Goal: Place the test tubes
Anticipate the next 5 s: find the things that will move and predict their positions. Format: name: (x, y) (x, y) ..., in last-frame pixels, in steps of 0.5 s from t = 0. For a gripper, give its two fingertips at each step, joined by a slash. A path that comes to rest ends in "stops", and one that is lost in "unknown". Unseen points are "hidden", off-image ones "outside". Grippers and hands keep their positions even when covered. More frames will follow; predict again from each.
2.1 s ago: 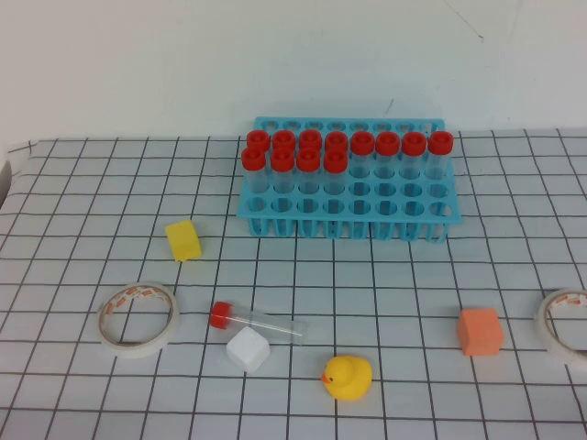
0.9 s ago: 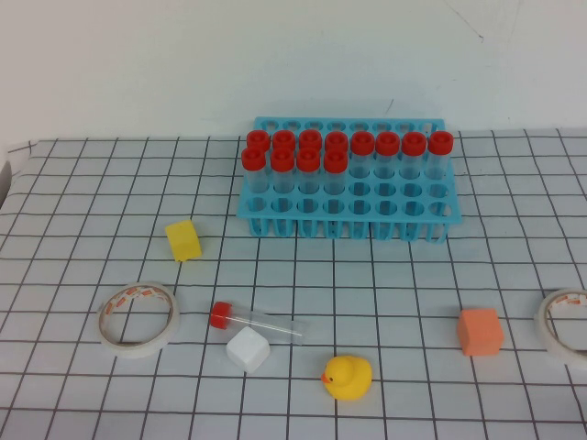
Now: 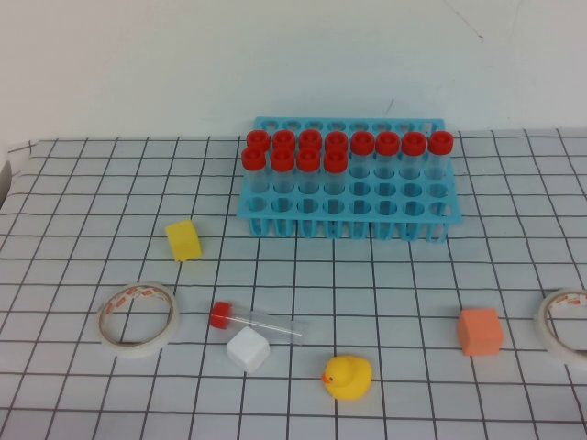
right gripper: outside outside outside outside outside outside outside outside (543, 225)/(537, 213) (377, 323)/(353, 297) (296, 342)/(286, 323)

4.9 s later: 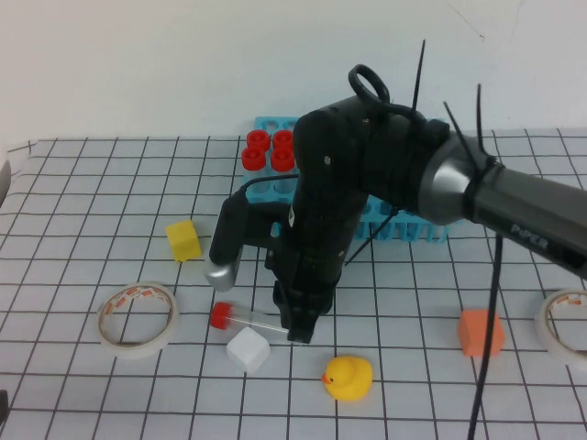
clear test tube with red cap: (258, 324) (258, 324) (262, 271) (267, 218) (271, 165) (305, 137) (335, 191) (330, 209) (331, 209) (303, 239) (274, 259)
left gripper: outside outside outside outside outside outside outside (158, 196)/(169, 206) (215, 194)/(235, 209) (232, 185)/(292, 215) (232, 184)/(296, 217)
right gripper: (299, 342)/(288, 323) (284, 342)/(279, 325) (295, 293)/(292, 274) (306, 244)/(306, 223) (317, 194)/(319, 171) (329, 196)/(352, 159) (338, 259)/(368, 223) (331, 273)/(362, 235) (328, 274)/(361, 237) (306, 309)/(337, 265) (287, 329)/(313, 279)

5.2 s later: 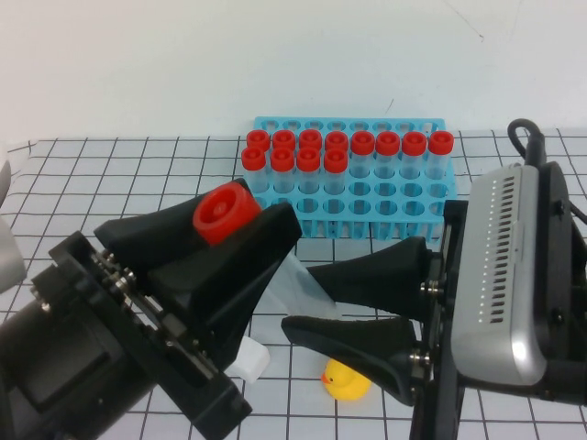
clear test tube with red cap: (269, 258) (271, 255) (272, 248) (268, 233) (262, 212) (225, 183) (238, 209) (266, 222) (307, 159) (352, 129) (383, 156)
left gripper: (240, 187)/(293, 215) (233, 182)/(307, 225) (233, 180)/(296, 213) (232, 166)/(291, 200) (231, 144)/(291, 186) (197, 112)/(255, 150) (214, 138)/(270, 176) (247, 152)/(301, 191) (296, 95)/(343, 124) (347, 78)/(385, 99) (384, 120)/(412, 150)
right gripper: (283, 325)/(308, 274) (285, 321)/(306, 268) (288, 315)/(310, 264) (300, 288)/(330, 225) (319, 248)/(363, 163) outside outside outside outside outside outside

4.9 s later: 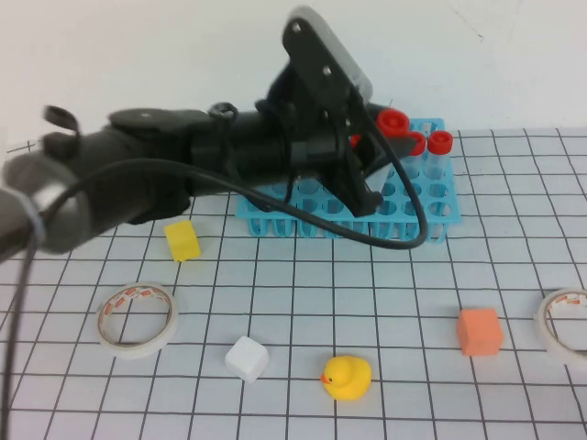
clear test tube with red cap: (382, 151) (378, 151) (367, 112) (355, 56) (325, 109) (360, 96) (393, 78) (372, 126) (368, 145) (358, 149) (355, 152)
left gripper: (383, 112)/(413, 144) (379, 120)/(403, 145) (365, 77)/(392, 99) (349, 16)/(382, 35) (313, 59)/(342, 67) (350, 49)/(383, 56) (385, 35)/(425, 40) (358, 91)/(393, 96) (356, 115)/(392, 120) (345, 121)/(377, 126) (342, 125)/(373, 128)

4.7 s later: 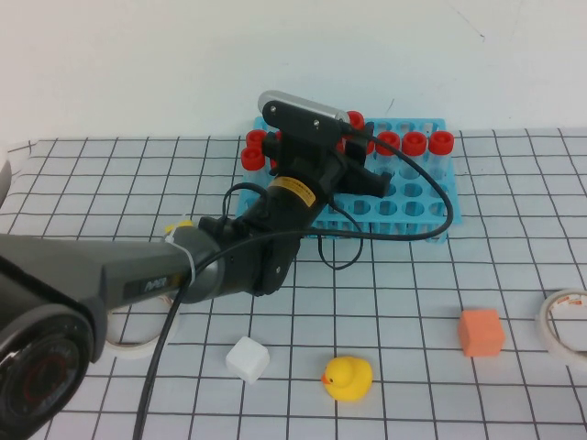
clear test tube with red cap: (353, 151) (356, 152) (363, 157) (361, 168) (360, 179) stops
left gripper: (339, 125)/(371, 128) (344, 125)/(375, 128) (353, 132)/(381, 136) (346, 142)/(378, 147) (338, 132)/(385, 134) outside (124, 82)/(139, 95) (150, 255)/(162, 265) (76, 309)/(86, 318) outside outside

